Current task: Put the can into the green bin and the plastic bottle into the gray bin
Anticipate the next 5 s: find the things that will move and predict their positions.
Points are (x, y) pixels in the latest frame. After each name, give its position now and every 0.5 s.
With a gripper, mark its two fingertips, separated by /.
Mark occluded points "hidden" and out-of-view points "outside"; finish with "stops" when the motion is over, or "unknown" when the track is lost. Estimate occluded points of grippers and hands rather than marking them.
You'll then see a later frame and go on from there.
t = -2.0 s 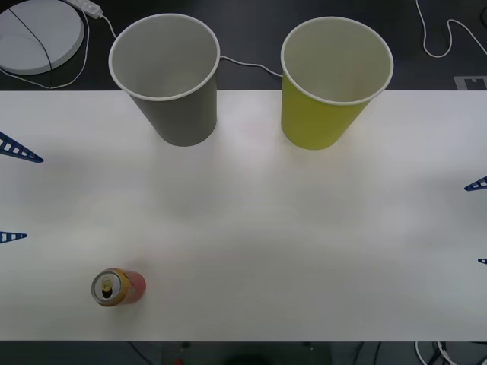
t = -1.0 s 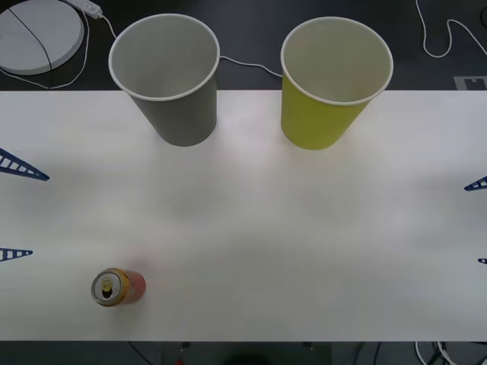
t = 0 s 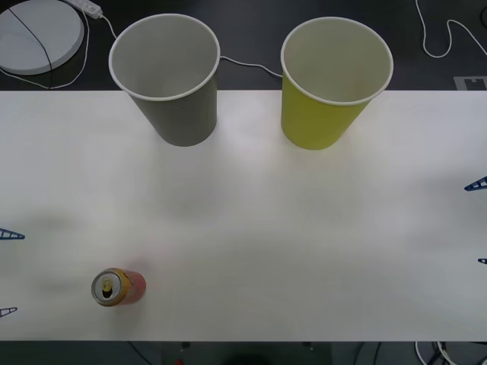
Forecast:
red and gold soda can: (119, 287) (119, 287) (119, 287) (119, 287) (119, 287) (119, 287) (119, 287) (118, 285) (117, 281) (117, 278) (93, 265)
robot's left gripper: (15, 307)/(24, 240) (15, 340)/(22, 273) (43, 345)/(42, 284) (72, 340)/(65, 284) (97, 330)/(84, 278) (116, 321)/(101, 270) (133, 308)/(117, 260) (146, 305)/(128, 257) (142, 292)/(133, 267) (139, 283)/(135, 272) (119, 273)/(117, 261)

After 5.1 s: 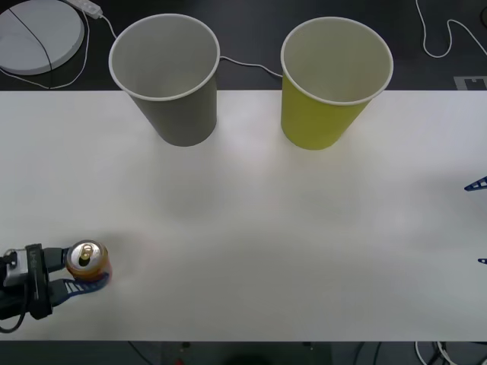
red and gold soda can: (89, 263) (58, 239) (42, 213) (35, 180) (71, 128) (126, 91) (195, 59) (266, 28) (332, 0) (357, 2) (349, 39)
robot's left gripper: (114, 270)/(112, 259) (76, 250)/(74, 237) (63, 227)/(63, 214) (57, 194)/(55, 181) (88, 145)/(85, 132) (144, 113)/(141, 100) (210, 61)/(206, 50) (295, 22)/(289, 12) (349, 1)/outside (378, 7)/outside (388, 9)/outside

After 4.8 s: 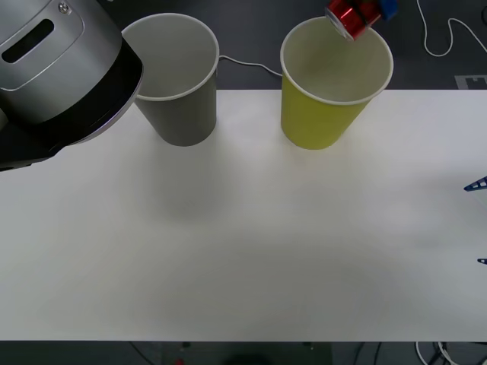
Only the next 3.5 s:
red and gold soda can: (361, 3) (332, 94) hidden hidden hidden hidden hidden hidden
robot's left gripper: (381, 7)/outside (401, 20)/outside (369, 14)/outside (257, 15)/outside (155, 44)/outside (85, 107)/(85, 47) (33, 183)/(44, 112) (15, 234)/(34, 161)

